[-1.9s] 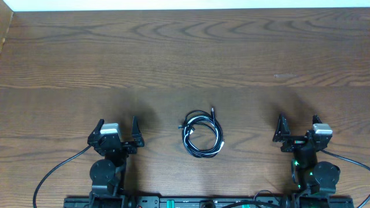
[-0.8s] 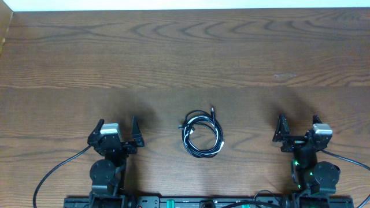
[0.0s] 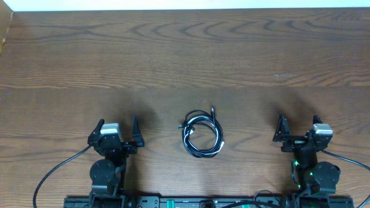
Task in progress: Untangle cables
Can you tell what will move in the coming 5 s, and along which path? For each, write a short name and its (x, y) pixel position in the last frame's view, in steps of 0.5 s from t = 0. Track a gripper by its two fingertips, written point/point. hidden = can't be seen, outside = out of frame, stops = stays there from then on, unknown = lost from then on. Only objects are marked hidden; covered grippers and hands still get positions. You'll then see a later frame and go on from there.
robot's left gripper: (104, 120)/(135, 117) (111, 119)/(141, 119) (108, 105)/(140, 103) (116, 117)/(146, 113) (130, 126)/(158, 123) (113, 126)/(146, 128) (113, 129)/(146, 131) (113, 129)/(146, 131) (113, 130)/(146, 132) stops
robot's right gripper: (280, 115)/(311, 116) (275, 116)/(304, 116) (275, 111)/(304, 109) (256, 110)/(281, 115) (215, 148)/(237, 134) (199, 156)/(210, 137) (193, 154)/(199, 141) (196, 147)/(196, 147) (191, 150)/(197, 140) (191, 147)/(194, 142) (195, 147)/(195, 147)

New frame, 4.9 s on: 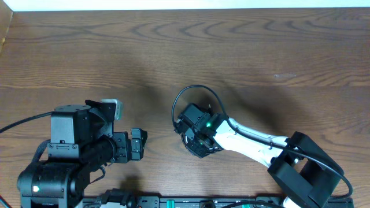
black cable: (202, 132) (203, 123) (204, 115) (202, 108) (187, 104) (175, 102) (176, 101) (176, 101) (177, 100) (179, 96) (181, 93)
second black cable: (202, 136) (201, 129) (200, 121) (198, 115) (188, 115) (180, 114) (181, 114) (181, 114) (182, 114) (184, 110) (185, 107)
white cable: (203, 133) (202, 127) (201, 121) (199, 116) (191, 115) (186, 114) (186, 115) (186, 115) (187, 114) (190, 110) (192, 106)
robot's left gripper: (113, 133)/(146, 135) (117, 132)/(149, 134) (127, 125)/(157, 130) (131, 126)/(160, 130) (134, 120)/(162, 125) (137, 121)/(163, 127) (137, 122)/(163, 128) stops
robot's right gripper: (194, 146)/(194, 146) (187, 116)/(187, 116) (205, 97)/(205, 97) (205, 68)/(208, 67) (222, 106)/(252, 97) (196, 104)/(216, 94) (196, 95)/(209, 90) (198, 98)/(201, 97) (202, 102)/(202, 102) (205, 65)/(205, 65) (236, 69)/(245, 66)

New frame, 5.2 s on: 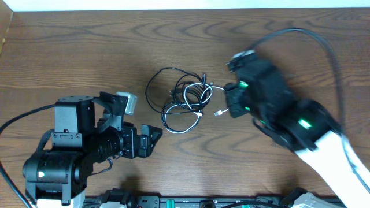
black cable: (182, 91) (182, 91) (185, 92) (188, 94) (189, 82) (193, 80) (200, 109) (198, 125) (198, 125) (198, 125) (200, 121)
second black cable: (186, 106) (186, 106) (186, 109) (185, 112) (179, 102) (183, 100) (201, 132) (201, 152) (201, 152) (201, 152) (199, 149)
white cable: (193, 105) (193, 105) (192, 109) (191, 114) (185, 106) (190, 99) (210, 122) (210, 141) (210, 141) (210, 141) (208, 137)
robot's left gripper: (133, 126)/(160, 132) (115, 131)/(146, 133) (114, 131)/(145, 133) (114, 135)/(145, 136) (114, 135)/(145, 136) (114, 131)/(145, 132) (129, 122)/(157, 125) (144, 121)/(168, 128) (130, 114)/(158, 120) (91, 116)/(127, 114) (92, 121)/(127, 118)
robot's right gripper: (223, 90)/(237, 85) (194, 99)/(205, 96) (190, 113)/(199, 109) (182, 119)/(186, 116) (190, 120)/(190, 120) (200, 51)/(200, 51) (197, 62)/(197, 62) (208, 85)/(240, 68) (217, 137)/(241, 117) (203, 163)/(214, 138) (198, 149)/(200, 144)

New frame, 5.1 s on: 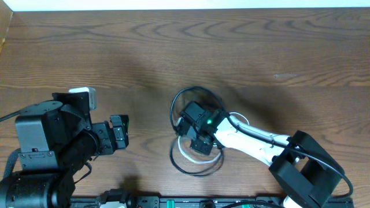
black cable: (201, 120) (197, 66) (206, 65) (210, 65) (210, 65) (210, 65) (210, 65) (210, 65) (210, 65) (206, 64) (204, 69)
second black cable: (198, 148) (184, 80) (188, 88) (190, 91) (190, 91) (190, 91) (190, 91) (190, 91) (189, 92) (184, 92) (180, 97)
white cable: (208, 136) (181, 70) (197, 73) (203, 74) (203, 74) (203, 74) (203, 74) (203, 74) (203, 74) (194, 77) (191, 89)
robot's left gripper: (92, 121)/(127, 118) (95, 125)/(129, 122) (95, 126)/(129, 123) (95, 129)/(130, 126) (96, 130)/(130, 127) (96, 131)/(130, 128) (96, 131)/(130, 128) (96, 129)/(130, 126) (96, 129)/(130, 126) (96, 129)/(130, 126) (125, 115)/(152, 117)
robot's right gripper: (198, 142)/(198, 142) (188, 67)/(188, 67) (193, 106)/(213, 87) (208, 78)/(227, 72) (205, 73)/(217, 72) (210, 91)/(217, 91) (192, 87)/(204, 82) (188, 91)/(196, 86) (190, 96)/(190, 96) (187, 71)/(187, 71) (210, 39)/(210, 39)

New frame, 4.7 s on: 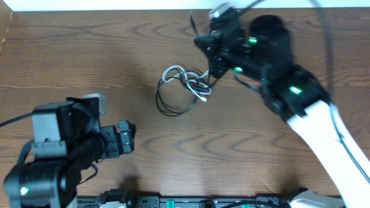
black cable: (203, 62) (205, 73) (207, 81) (208, 82) (209, 82) (223, 73) (266, 58) (304, 78) (275, 108) (272, 110) (272, 111)
second black cable: (180, 92) (180, 100) (180, 107) (180, 107) (180, 107) (181, 107) (185, 107) (190, 106) (199, 98) (175, 125) (171, 130)
white cable: (189, 80) (192, 96) (194, 109) (194, 109) (194, 109) (196, 106) (209, 101) (212, 105) (213, 110) (206, 117) (204, 120)
robot's left gripper: (102, 130)/(134, 127) (140, 110)/(163, 115) (167, 122)/(183, 130) (182, 124)/(195, 136) (178, 115)/(189, 123) (180, 129)/(181, 130) (180, 129)/(181, 129) (181, 128)/(181, 129) (191, 94)/(192, 95) (175, 95)/(192, 112) (148, 85)/(167, 93)
robot's right gripper: (197, 41)/(197, 41) (210, 40)/(210, 40) (213, 40)/(213, 40) (216, 42)/(216, 42) (218, 43)/(218, 43) (236, 21)/(236, 21) outside outside (314, 36)/(349, 40) (238, 74)/(259, 62) (218, 108)/(240, 88)

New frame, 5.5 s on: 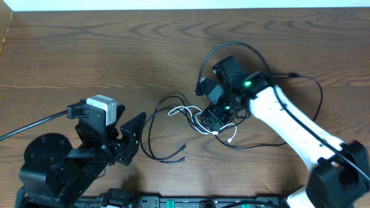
black cable: (272, 111) (269, 107) (266, 103) (259, 98) stops
second black cable: (171, 130) (169, 127) (170, 115) (184, 66) (183, 59) (182, 60) (182, 60) (182, 60) (182, 60) stops
white cable: (203, 121) (200, 116) (199, 108) (204, 87) stops
robot's left gripper: (126, 107)/(144, 114) (126, 109)/(144, 115) (126, 112)/(144, 118) (126, 112)/(144, 119) (127, 115)/(145, 121) (127, 117)/(145, 123) (127, 118)/(145, 124) (127, 119)/(145, 125) stops
robot's right gripper: (203, 123)/(216, 106) (191, 131)/(196, 122) (191, 100)/(191, 100) (190, 68)/(198, 62) (184, 90)/(206, 74) (189, 69)/(210, 61) (170, 66)/(183, 60) (171, 69)/(185, 56) (177, 73)/(187, 63) (184, 74)/(184, 74) (187, 30)/(187, 30)

